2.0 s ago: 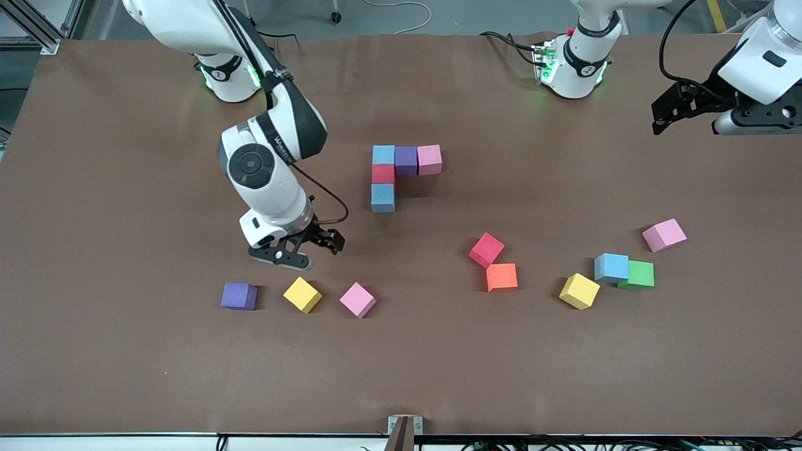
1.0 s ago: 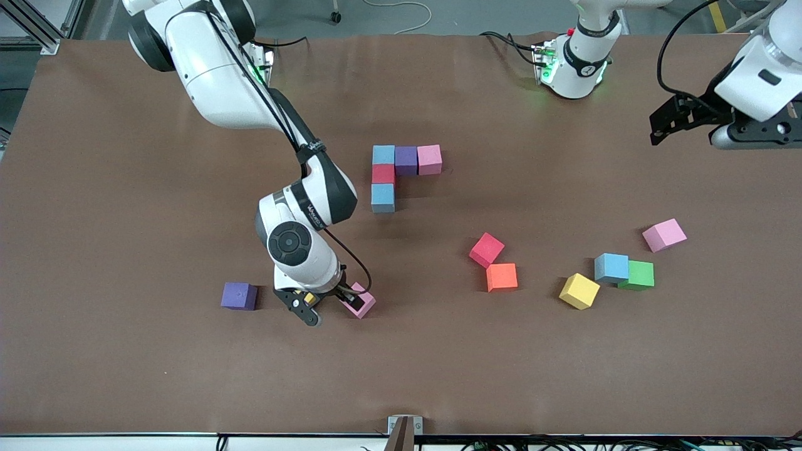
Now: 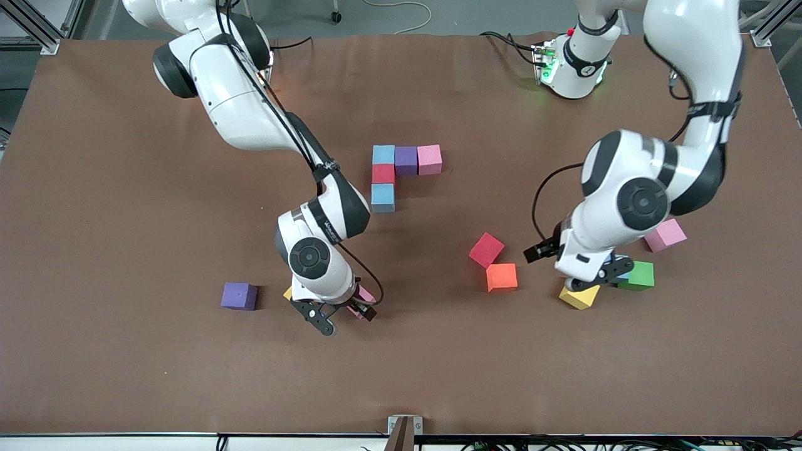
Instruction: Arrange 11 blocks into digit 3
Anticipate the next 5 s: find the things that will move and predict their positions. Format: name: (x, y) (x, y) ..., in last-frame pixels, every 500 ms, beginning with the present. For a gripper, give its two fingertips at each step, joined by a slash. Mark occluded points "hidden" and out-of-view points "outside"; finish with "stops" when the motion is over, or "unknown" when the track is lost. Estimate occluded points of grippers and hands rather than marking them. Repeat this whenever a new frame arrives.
pink block: (357, 299) (356, 299) (355, 299) (351, 293) (346, 289) (350, 285) (358, 268) (366, 248) (375, 228) (380, 223) (381, 221)
robot's left gripper: (533, 256)/(568, 242) (496, 269)/(518, 243) (482, 266)/(498, 238) (482, 263)/(495, 238) (481, 262)/(490, 242) (475, 256)/(483, 237) stops
robot's right gripper: (342, 291)/(367, 313) (346, 292)/(361, 305) (345, 293)/(361, 302) (337, 285)/(356, 290) (334, 282)/(353, 282) (339, 279)/(359, 277) (348, 276)/(368, 273) (365, 240)/(382, 237) (367, 226)/(384, 224) stops

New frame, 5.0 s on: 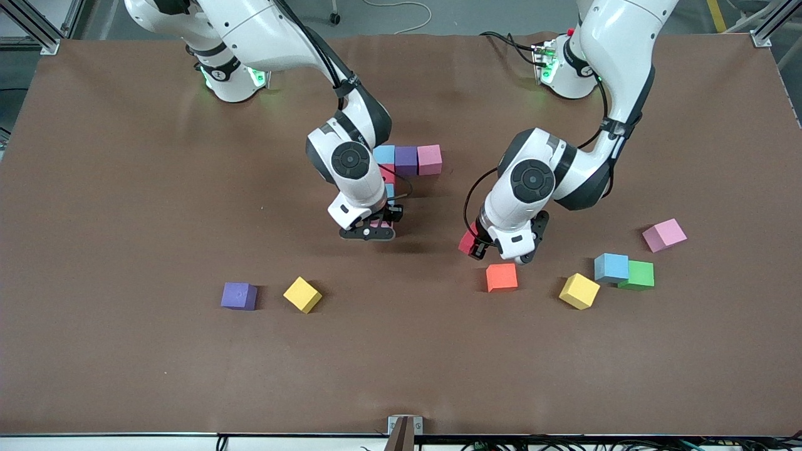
red block: (475, 242) (475, 242) (474, 243) (473, 244) (472, 244) (471, 245) (465, 243) (462, 243) (451, 235) (438, 223) (423, 210)
robot's left gripper: (474, 251)/(482, 232) (474, 251)/(482, 232) (473, 252)/(482, 233) (473, 252)/(482, 234) (472, 254)/(481, 236) (471, 254)/(480, 236) (465, 254)/(474, 235) (462, 253)/(470, 234) (453, 246)/(460, 227) (442, 234)/(445, 214) (425, 217)/(423, 199)
robot's right gripper: (371, 223)/(389, 223) (372, 223)/(389, 223) (373, 222)/(390, 221) (374, 220)/(391, 220) (373, 220)/(390, 220) (372, 221)/(389, 221) (370, 221)/(391, 221) (362, 222)/(394, 222) (350, 228)/(384, 230) (274, 270)/(305, 281) (279, 276)/(307, 294)

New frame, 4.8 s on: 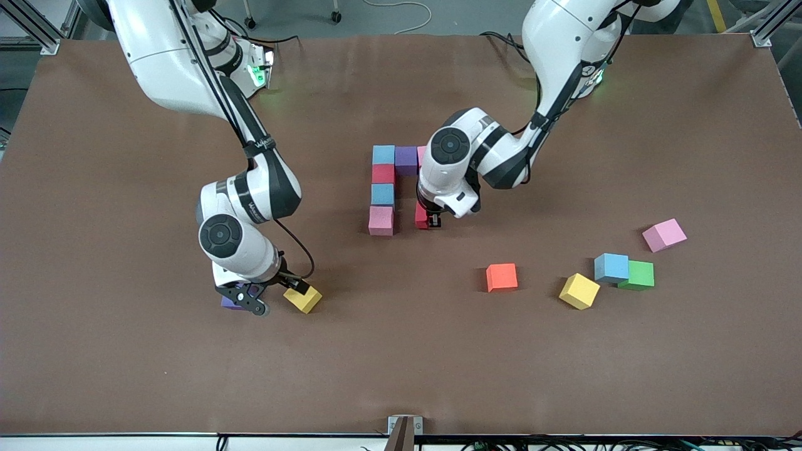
red block: (427, 214) (413, 202) (411, 199) (410, 198) stops
yellow block: (302, 294) (302, 294) (303, 296) (317, 295) (336, 291) (341, 287) (341, 287) (341, 287) (341, 287) (345, 283) (366, 269)
robot's left gripper: (429, 222)/(428, 203) (416, 209)/(413, 191) (413, 205)/(410, 187) (412, 204)/(409, 187) (411, 205)/(408, 188) (410, 205)/(407, 188) (408, 202)/(405, 185) (407, 204)/(405, 186) (407, 209)/(403, 180) (408, 205)/(403, 175) (422, 213)/(421, 179)
robot's right gripper: (272, 272)/(301, 289) (289, 282)/(315, 302) (291, 288)/(314, 305) (301, 293)/(317, 303) (330, 286)/(350, 288) (328, 283)/(349, 282) (328, 283)/(349, 282) (328, 283)/(349, 282) (328, 283)/(349, 282) (333, 280)/(354, 279) (356, 266)/(376, 265)

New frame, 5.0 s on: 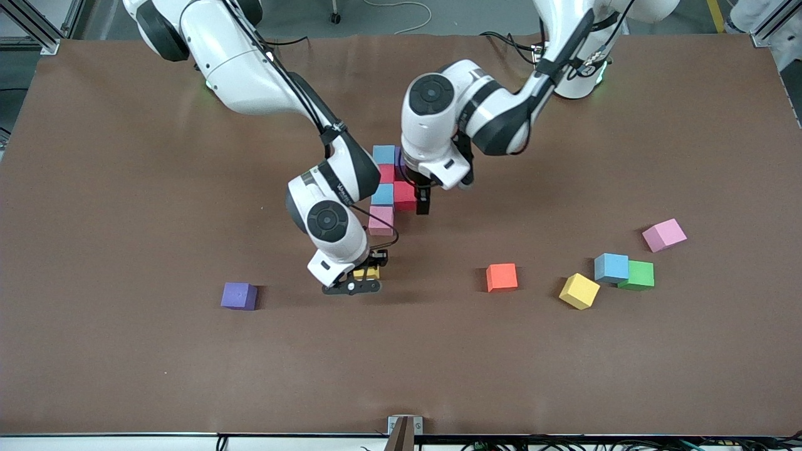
yellow block: (366, 269) (373, 260) (377, 254) (379, 250) stops
orange block: (501, 277) (501, 277) (501, 277) (501, 277) (501, 277) (501, 277) (501, 276) (496, 267) (482, 243) (467, 219) (453, 210)
robot's left gripper: (421, 210)/(419, 177) (481, 266)/(487, 230) (510, 297)/(525, 264) (506, 301)/(534, 280) (500, 297)/(531, 283) (491, 290)/(523, 281) (488, 284)/(516, 275) (487, 277)/(504, 263) (486, 251)/(497, 231) (464, 231)/(466, 210) (452, 221)/(448, 201)
robot's right gripper: (355, 267)/(375, 266) (363, 257)/(383, 257) (369, 250)/(389, 251) (367, 249)/(387, 250) (369, 246)/(388, 246) (369, 246)/(388, 246) (366, 247)/(387, 247) (358, 248)/(391, 248) (358, 250)/(392, 251) (301, 265)/(336, 273) (233, 287)/(269, 295)

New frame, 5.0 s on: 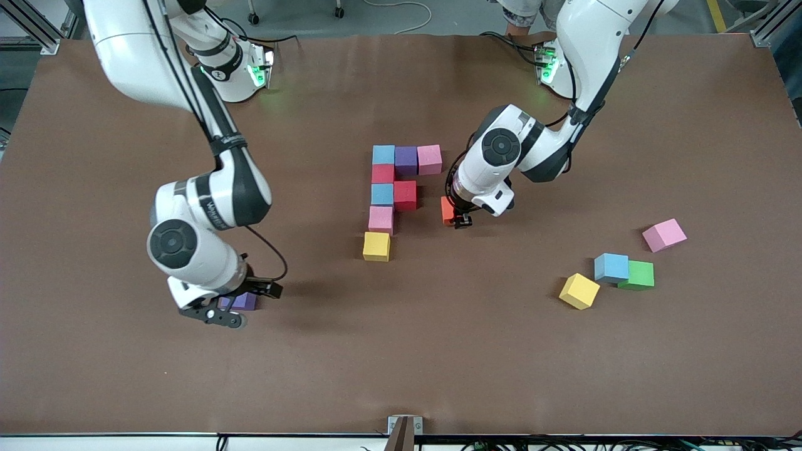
orange block: (454, 210) (443, 204) (438, 202) (435, 201) (433, 198) (431, 197) stops
purple block: (239, 296) (239, 296) (239, 296) (239, 296) (252, 295) (294, 280) (318, 265) (338, 253) (344, 251) stops
robot's left gripper: (453, 221)/(449, 201) (442, 214)/(439, 194) (437, 214)/(434, 194) (433, 211)/(432, 193) (431, 209)/(430, 191) (429, 208)/(428, 189) (427, 208)/(426, 189) (426, 206)/(423, 188) (425, 206)/(423, 185) (425, 209)/(422, 181) (428, 197)/(426, 167)
robot's right gripper: (236, 286)/(272, 294) (219, 299)/(254, 302) (216, 301)/(250, 304) (222, 298)/(252, 301) (241, 296)/(262, 297) (284, 278)/(302, 287) (317, 252)/(334, 262) (328, 247)/(345, 258) (336, 246)/(353, 256) stops

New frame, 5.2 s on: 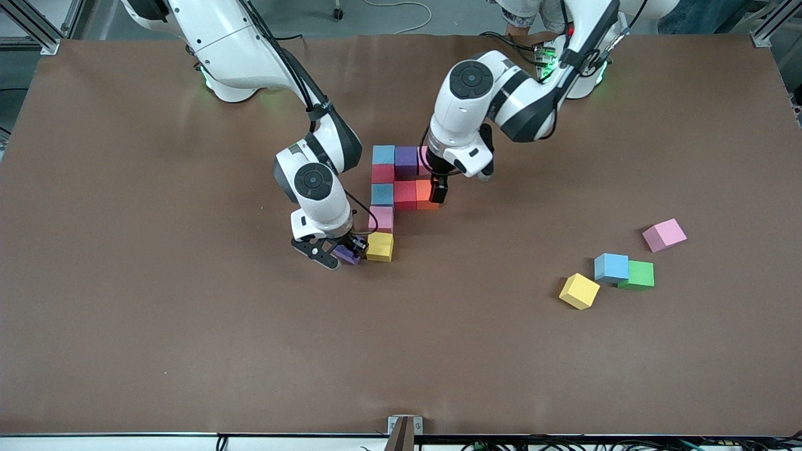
purple block: (350, 251) (336, 250) (348, 257) (368, 256) (389, 255) (407, 254) (408, 250) stops
robot's left gripper: (433, 200)/(433, 168) (464, 255)/(470, 220) (499, 291)/(514, 259) (563, 308)/(580, 277) (579, 312)/(598, 284) (576, 314)/(593, 286) (573, 313)/(591, 286) (576, 312)/(593, 285) (576, 308)/(594, 281) stops
robot's right gripper: (339, 244)/(357, 254) (326, 243)/(345, 253) (340, 249)/(357, 263) (387, 251)/(404, 265) (403, 253)/(424, 260) (399, 251)/(419, 255) (397, 246)/(418, 249) (399, 243)/(419, 247) (408, 234)/(421, 250) (406, 243)/(409, 263) (411, 239)/(412, 259)

